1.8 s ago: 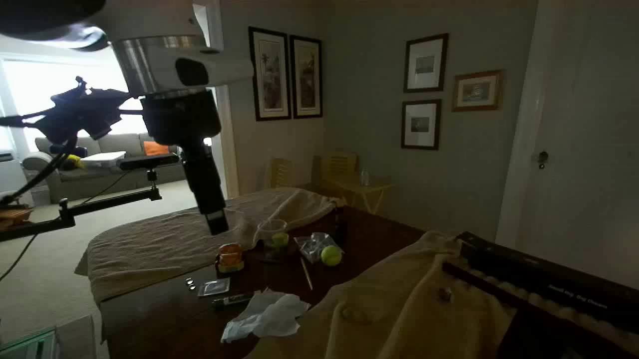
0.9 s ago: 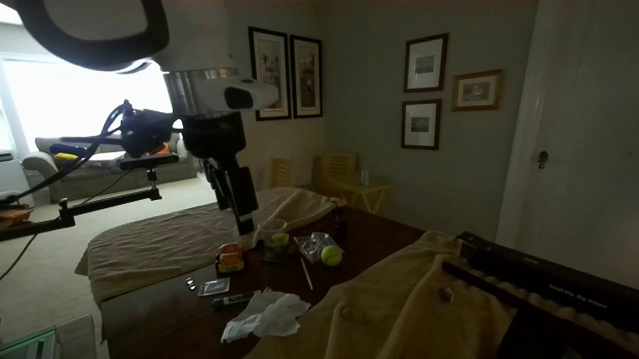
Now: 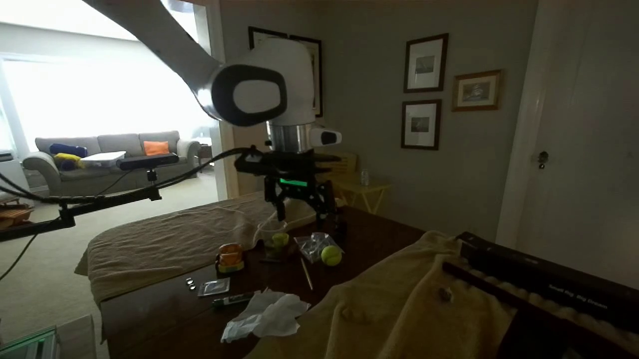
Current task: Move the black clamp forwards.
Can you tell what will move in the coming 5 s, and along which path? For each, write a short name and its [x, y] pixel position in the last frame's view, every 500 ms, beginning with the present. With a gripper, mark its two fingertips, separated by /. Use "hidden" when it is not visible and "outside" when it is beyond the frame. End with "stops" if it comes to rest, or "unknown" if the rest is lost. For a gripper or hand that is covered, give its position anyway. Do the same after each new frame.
gripper: [320, 227]/[285, 220] [344, 216]/[311, 213] [338, 214]/[309, 209] [331, 213]/[305, 211] [333, 209]/[307, 210] [343, 212]/[317, 213] [346, 211]/[321, 213] stops

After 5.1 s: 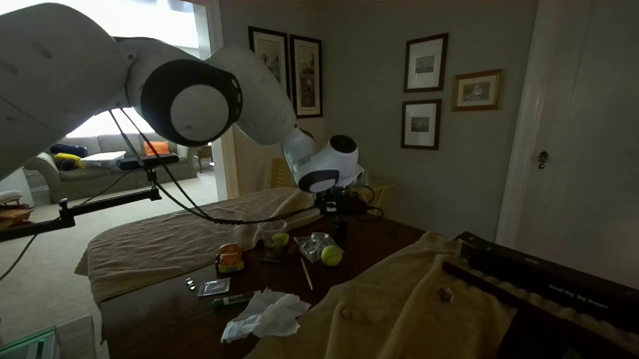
black clamp: [339, 227] [339, 227] [339, 227] [339, 227] [339, 227] [338, 227] [334, 227] [326, 228] [310, 229] [300, 232] [298, 234]
crinkled plastic bag: [316, 247] [316, 247] [316, 247] [316, 247] [316, 247] [316, 247] [316, 247] [313, 246] [307, 248] [305, 251] [303, 253]
gripper: [347, 212]/[323, 212] [349, 209]/[325, 209] [344, 211]/[330, 211] [341, 212]/[334, 212] [341, 214]/[335, 214] [339, 213]/[336, 213] [336, 213]/[334, 213] [326, 217]/[324, 217] [315, 224]/[313, 224] [309, 225]/[307, 225] [304, 226]/[303, 227]

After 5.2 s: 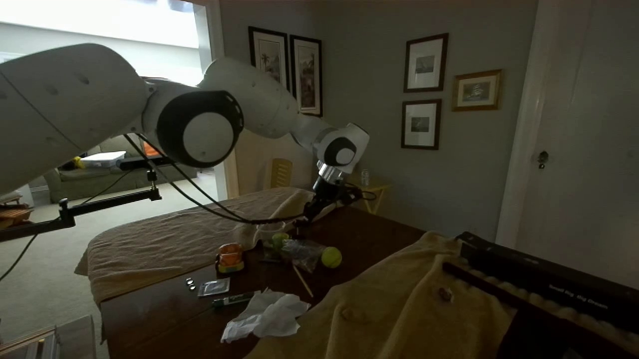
gripper: [306, 226]/[304, 227] [324, 219]/[312, 222] [334, 203]/[312, 205] [336, 195]/[309, 194] [329, 194]/[301, 191] [308, 205]/[284, 198] [300, 210]/[277, 203] [298, 219]/[276, 209] [299, 223]/[279, 212] [308, 223]/[287, 214] [308, 223]/[287, 214]

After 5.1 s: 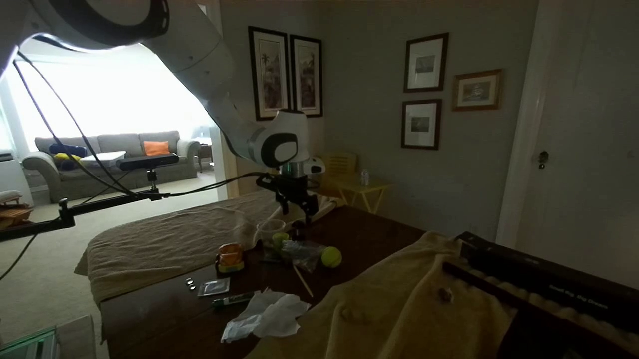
gripper: [308, 223]/[287, 214] [310, 224]/[289, 215] [308, 227]/[289, 219] [306, 231]/[291, 224] [302, 230]/[294, 227] [302, 230]/[294, 227] [302, 232]/[293, 230] [305, 233]/[295, 232] [315, 227]/[293, 224] [300, 232]/[282, 225] [302, 232]/[288, 225]

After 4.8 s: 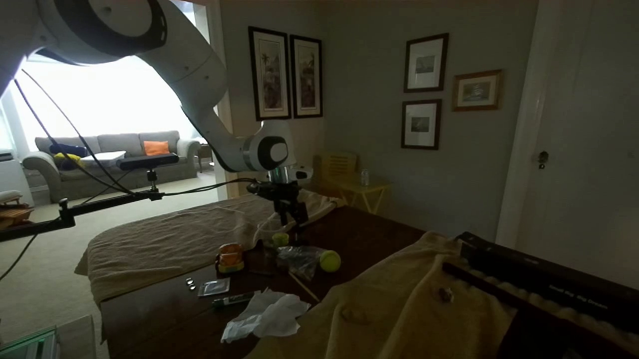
gripper: [301, 232]/[286, 225] [302, 232]/[289, 225] [299, 234]/[286, 227] [301, 235]/[289, 228] [300, 238]/[293, 234] [300, 238]/[291, 232] [300, 236]/[287, 228] [301, 237]/[289, 228] [300, 237]/[289, 228] [299, 238]/[291, 232] [301, 236]/[298, 234]

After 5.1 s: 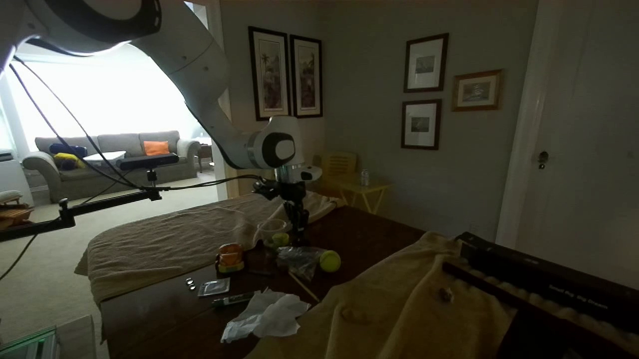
black clamp: [298, 238] [298, 238] [298, 238] [298, 239] [299, 239] [300, 239] [299, 239] [298, 240] [290, 242] [282, 246] [282, 246]
gripper: [301, 237]/[298, 234] [300, 240]/[291, 232] [301, 239]/[289, 230] [305, 238]/[294, 227] [303, 239]/[296, 231] [301, 237]/[298, 235] [300, 237]/[298, 236] [297, 237]/[295, 236] [292, 238]/[290, 238] [292, 240]/[283, 239] [303, 240]/[280, 236]

